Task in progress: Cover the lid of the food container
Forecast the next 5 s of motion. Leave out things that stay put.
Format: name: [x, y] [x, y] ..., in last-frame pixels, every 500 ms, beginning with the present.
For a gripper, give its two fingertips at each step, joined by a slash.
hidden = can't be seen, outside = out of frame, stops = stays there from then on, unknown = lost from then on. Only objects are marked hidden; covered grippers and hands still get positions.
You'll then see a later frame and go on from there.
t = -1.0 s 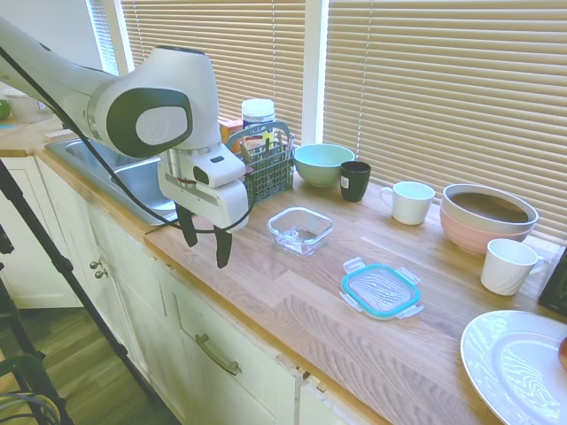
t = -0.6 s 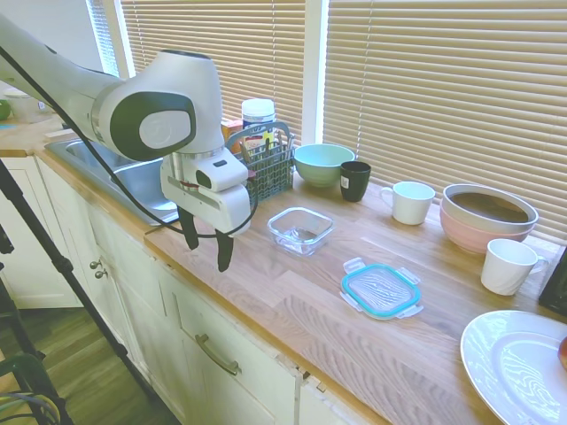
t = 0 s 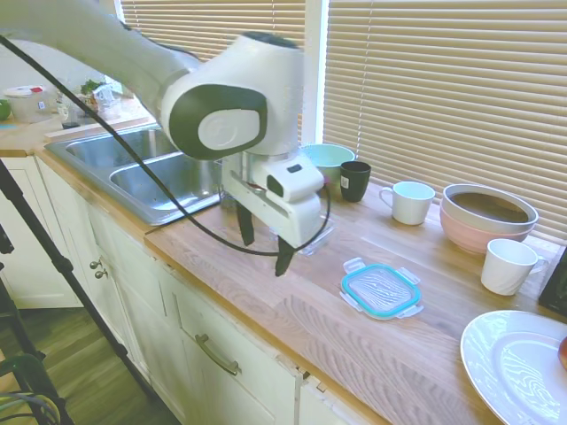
clear lid with blue rim: [381, 290] [381, 290] [381, 290] [381, 290] [380, 289] [378, 288] [377, 288] [370, 285] [359, 282] [345, 277] [341, 242]
gripper: [284, 268]/[256, 242] [357, 291]/[326, 258] [407, 307]/[373, 272] [428, 313]/[395, 278] [421, 309]/[391, 276] [419, 309]/[390, 275] [417, 311]/[390, 278] [409, 311]/[392, 287] [389, 301]/[386, 297] [379, 272]/[379, 272] [356, 210]/[356, 210]

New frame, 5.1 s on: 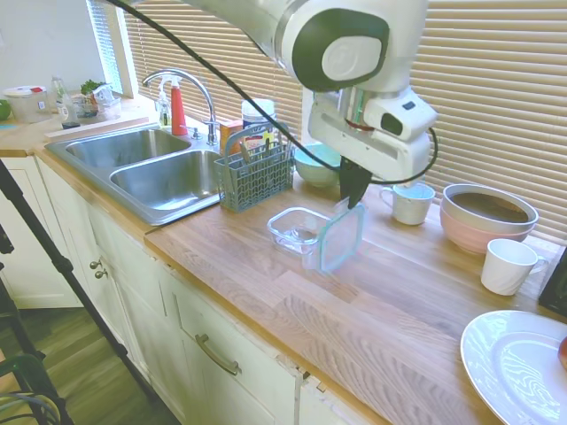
clear lid with blue rim: [340, 237] [334, 208] [328, 205] [319, 206] [308, 210] [307, 216] stops
gripper: [353, 205]/[353, 205] [342, 171]/[342, 171] [340, 166]/[340, 166] [317, 168]/[317, 168] [298, 176]/[298, 176] [292, 189]/[292, 189] [291, 201]/[291, 201] [289, 199]/[289, 199] [289, 196]/[289, 196] [291, 198]/[287, 197] [289, 182]/[278, 179]

